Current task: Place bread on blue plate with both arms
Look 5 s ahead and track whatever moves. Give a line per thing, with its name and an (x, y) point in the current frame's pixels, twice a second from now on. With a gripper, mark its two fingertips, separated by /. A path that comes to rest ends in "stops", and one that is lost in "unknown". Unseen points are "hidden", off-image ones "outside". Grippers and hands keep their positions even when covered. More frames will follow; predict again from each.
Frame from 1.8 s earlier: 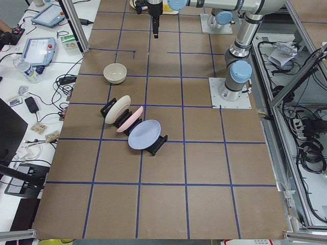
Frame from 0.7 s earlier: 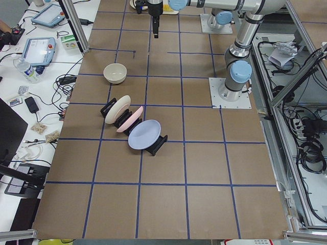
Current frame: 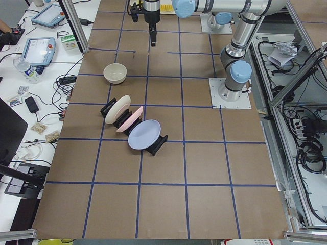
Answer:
blue plate: (145, 134) (145, 134) (145, 134) (145, 134) (145, 134) (145, 134) (145, 133) (148, 129) (153, 117) (161, 86) (159, 66)
robot's left gripper: (153, 46)/(152, 36) (155, 68)/(149, 56) (164, 105)/(152, 93) (163, 135)/(150, 124) (161, 145)/(149, 135) (160, 146)/(151, 138) (155, 142)/(155, 142) (155, 140)/(155, 140) (167, 126)/(167, 126) (176, 99)/(176, 99) (160, 73)/(160, 73)
robot's right gripper: outside outside outside (161, 3)/outside (163, 7)/(163, 1) (163, 9)/(164, 3) (164, 10)/(164, 5) (165, 12)/(165, 6) (165, 11)/(165, 7) (164, 5)/(164, 4) outside

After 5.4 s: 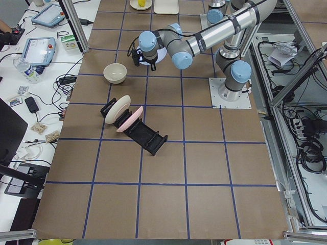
yellow ridged bread: hidden hidden (150, 8) (150, 20) (150, 33) (150, 42) (151, 47) (151, 53) stops
robot's left gripper: (153, 65)/(153, 65) (150, 57)/(150, 57) (151, 58)/(151, 58) (149, 61)/(149, 61) (146, 62)/(145, 54) (145, 55)/(145, 45) (151, 41)/(152, 30) (156, 39)/(157, 30) stops
robot's right gripper: outside (148, 0)/outside (149, 10)/(149, 9) (148, 22)/(149, 21) (148, 34)/(148, 34) (148, 45)/(148, 44) (149, 51)/(149, 50) (150, 54)/(150, 49) (149, 51)/(150, 43) (146, 30)/(147, 23) (148, 7)/(149, 1)

